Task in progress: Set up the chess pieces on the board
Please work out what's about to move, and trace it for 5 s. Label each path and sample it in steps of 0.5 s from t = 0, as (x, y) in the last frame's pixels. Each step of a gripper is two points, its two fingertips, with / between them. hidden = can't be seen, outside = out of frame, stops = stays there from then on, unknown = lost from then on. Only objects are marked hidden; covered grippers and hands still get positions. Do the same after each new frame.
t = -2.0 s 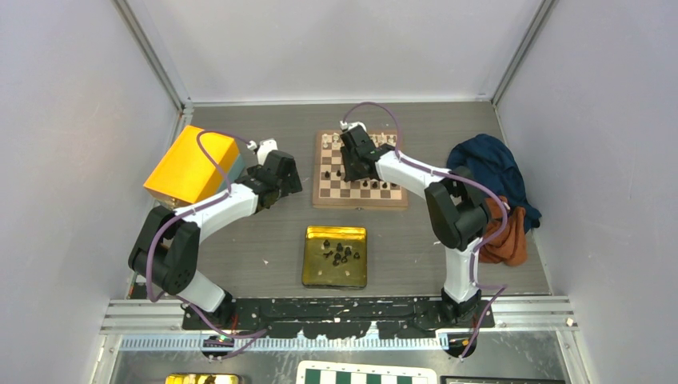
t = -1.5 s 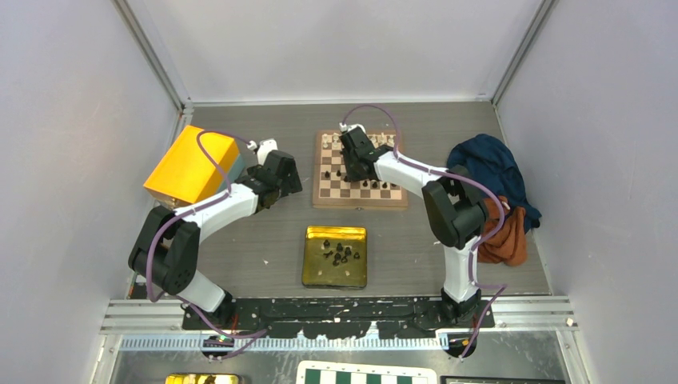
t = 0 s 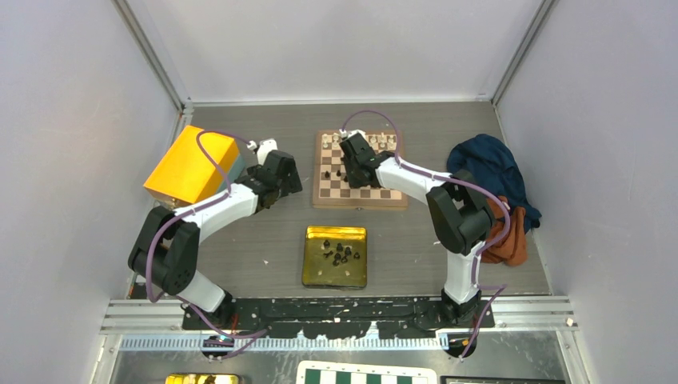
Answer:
robot's right gripper: (354, 183)/(356, 182) (351, 183)/(359, 181) (349, 180)/(356, 178) (344, 172)/(352, 170) (343, 175)/(351, 173) (342, 177)/(350, 175) stops

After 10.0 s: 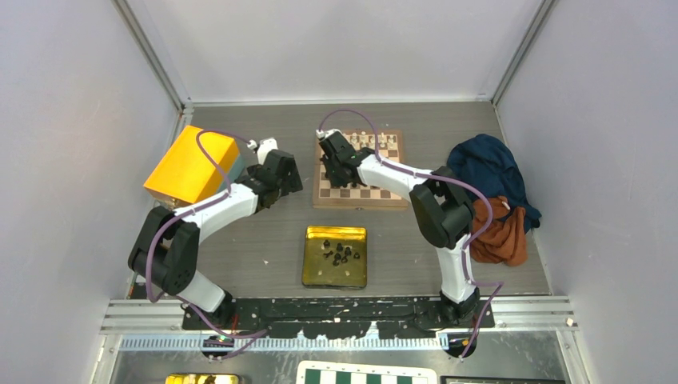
robot's left gripper: (270, 189)/(295, 182) (270, 189)/(295, 182) (270, 189)/(295, 182) (281, 178)/(307, 174) (307, 173)/(332, 175) (312, 171)/(334, 175) (316, 170)/(333, 173) (315, 169)/(330, 171) (319, 169)/(330, 171) (322, 170)/(329, 171) (324, 170)/(329, 171)
robot's right gripper: (334, 182)/(336, 182) (334, 183)/(335, 182) (331, 184)/(338, 181) (335, 169)/(345, 166) (365, 156)/(377, 155) (369, 160)/(380, 159) stops

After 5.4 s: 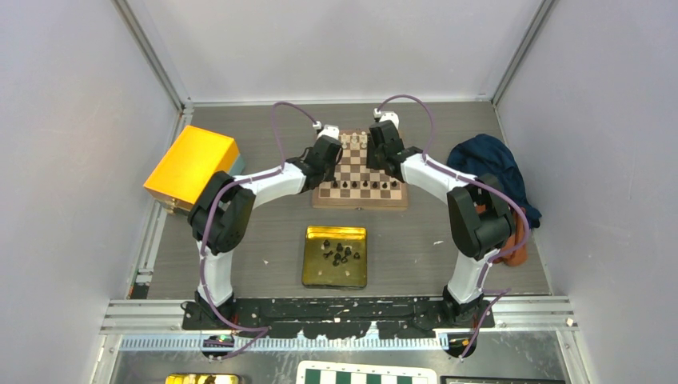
robot's left gripper: (325, 170)/(328, 170) (327, 171)/(329, 171) (325, 174)/(327, 174) (324, 177)/(326, 177) (324, 179)/(326, 180) (323, 179)/(326, 180) (318, 178)/(329, 180) (308, 169)/(320, 170) (303, 179)/(315, 179) stops
robot's right gripper: (372, 160)/(382, 160) (373, 158)/(383, 158) (373, 158)/(383, 158) (374, 158)/(384, 158) (374, 160)/(384, 160) (374, 160)/(384, 160) (374, 160)/(384, 160) (382, 162)/(383, 162) (386, 180)/(386, 180) (386, 185)/(386, 185) (387, 187)/(387, 187)

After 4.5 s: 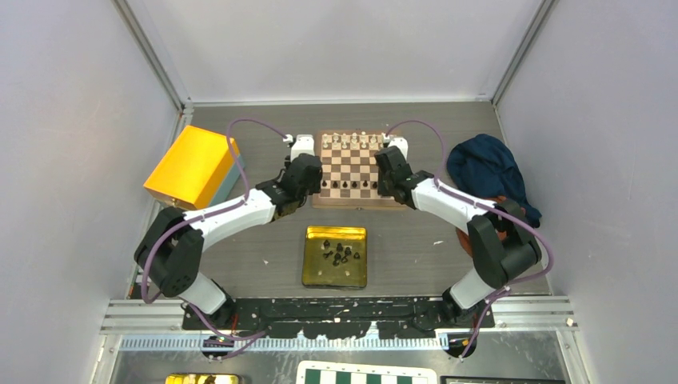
robot's right gripper: (386, 186)/(386, 186) (387, 187)/(387, 187) (387, 188)/(387, 188) (386, 187)/(386, 187) (386, 185)/(386, 185) (385, 185)/(385, 185) (382, 181)/(382, 181) (371, 168)/(371, 168) (367, 170)/(367, 170) stops

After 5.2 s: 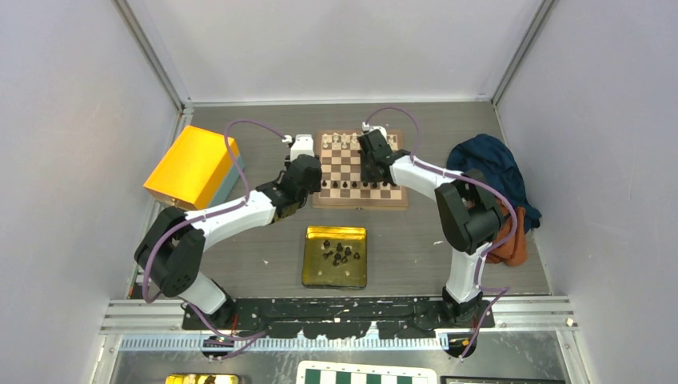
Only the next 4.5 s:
robot's left gripper: (305, 175)/(316, 175) (304, 176)/(316, 176) (304, 177)/(315, 176) (304, 177)/(315, 177) (295, 179)/(320, 179) (278, 201)/(308, 199) (266, 213)/(296, 210) stops
robot's right gripper: (366, 177)/(366, 177) (366, 178)/(366, 178) (366, 178)/(366, 178) (365, 171)/(365, 171) (363, 164)/(373, 163) (354, 203)/(366, 199) (351, 238)/(362, 232) (346, 243)/(356, 238) (343, 247)/(352, 242) (344, 248)/(351, 245)

